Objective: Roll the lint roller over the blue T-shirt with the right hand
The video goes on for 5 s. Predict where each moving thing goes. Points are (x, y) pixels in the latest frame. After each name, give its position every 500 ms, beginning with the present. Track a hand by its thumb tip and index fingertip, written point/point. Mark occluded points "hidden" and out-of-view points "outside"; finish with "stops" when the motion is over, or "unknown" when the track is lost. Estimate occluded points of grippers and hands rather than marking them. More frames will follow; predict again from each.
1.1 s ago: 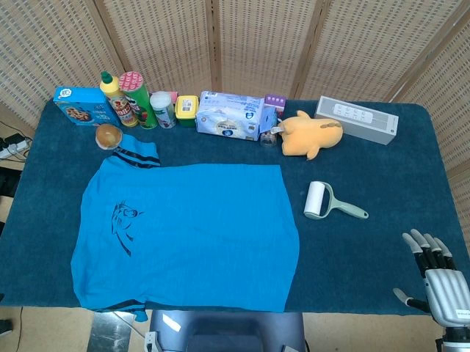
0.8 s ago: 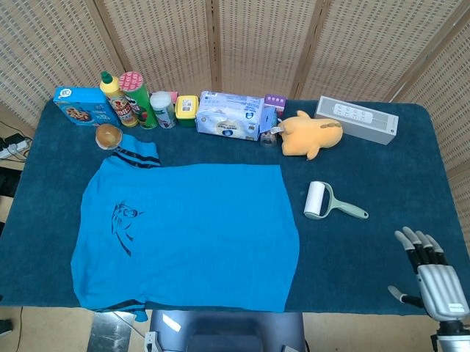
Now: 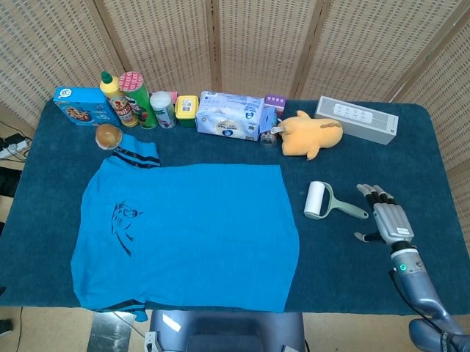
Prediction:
white and green lint roller: (329, 202) (329, 202) (329, 202) (330, 199) (330, 198) (326, 199) (307, 202) (289, 203) (275, 207) (271, 209) (263, 212)
right robot hand: (355, 234)/(358, 186) (342, 224)/(342, 185) (339, 213)/(338, 195) (341, 209)/(339, 197) (340, 208)/(339, 197) (339, 208)/(336, 197) (322, 207)/(315, 195) (303, 206)/(297, 196) (287, 209)/(280, 200) (283, 212)/(277, 202) (274, 214)/(268, 205)

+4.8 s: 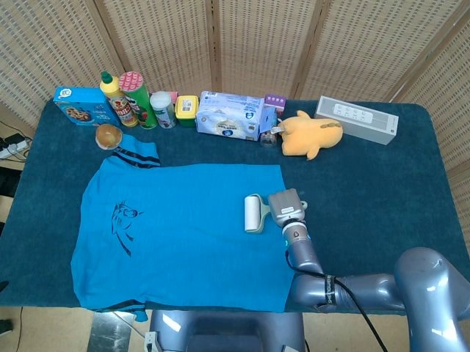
white and green lint roller: (267, 211) (258, 214) (269, 214) (281, 213) (269, 216) (249, 220) (238, 221) (247, 220) (277, 216) (292, 213) (295, 214)
right robot hand: (278, 213)/(272, 204) (267, 216)/(261, 206) (278, 215)/(272, 205) (290, 213)/(284, 203) (277, 216)/(270, 207) (255, 221)/(248, 212) (245, 222)/(238, 213) (255, 221)/(248, 212) (285, 216)/(278, 206) (303, 214)/(296, 196) (319, 224)/(307, 177)

